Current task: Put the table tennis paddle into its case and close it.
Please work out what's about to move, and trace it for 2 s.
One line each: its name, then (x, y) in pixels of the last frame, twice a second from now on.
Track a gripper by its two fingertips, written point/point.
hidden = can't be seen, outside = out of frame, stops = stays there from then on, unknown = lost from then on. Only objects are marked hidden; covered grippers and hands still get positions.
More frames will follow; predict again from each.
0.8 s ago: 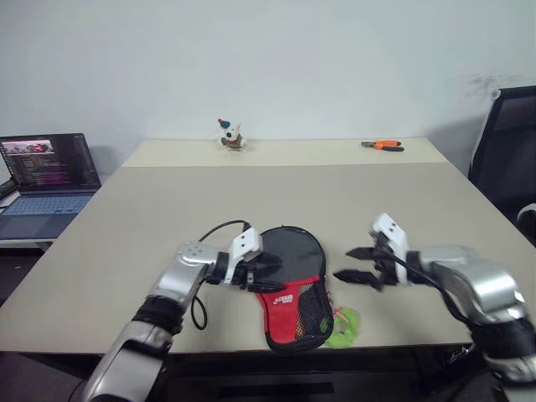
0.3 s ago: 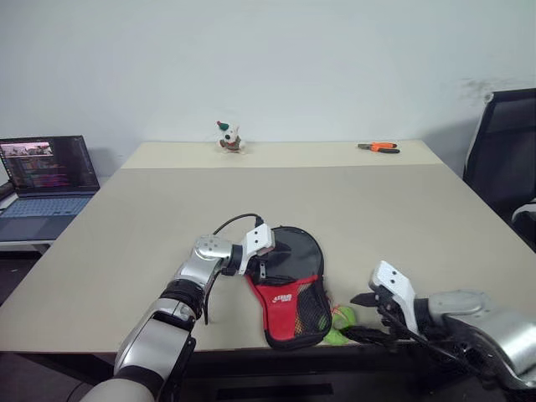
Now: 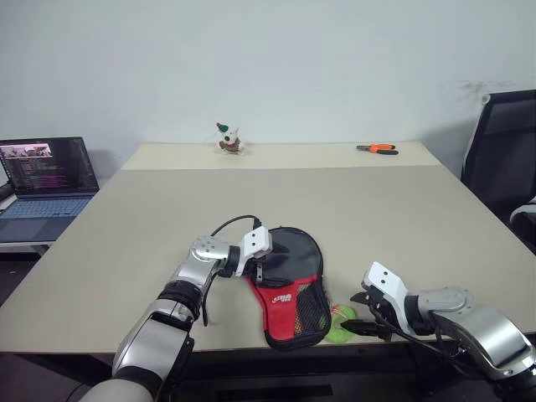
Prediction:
green plush zipper charm: (339, 325) (352, 329) (357, 365) (338, 390) (351, 373)
right gripper: (349, 299)/(340, 325) (361, 314)/(356, 329) (365, 357)/(362, 364) (352, 384)/(352, 391) (345, 344)/(348, 368)

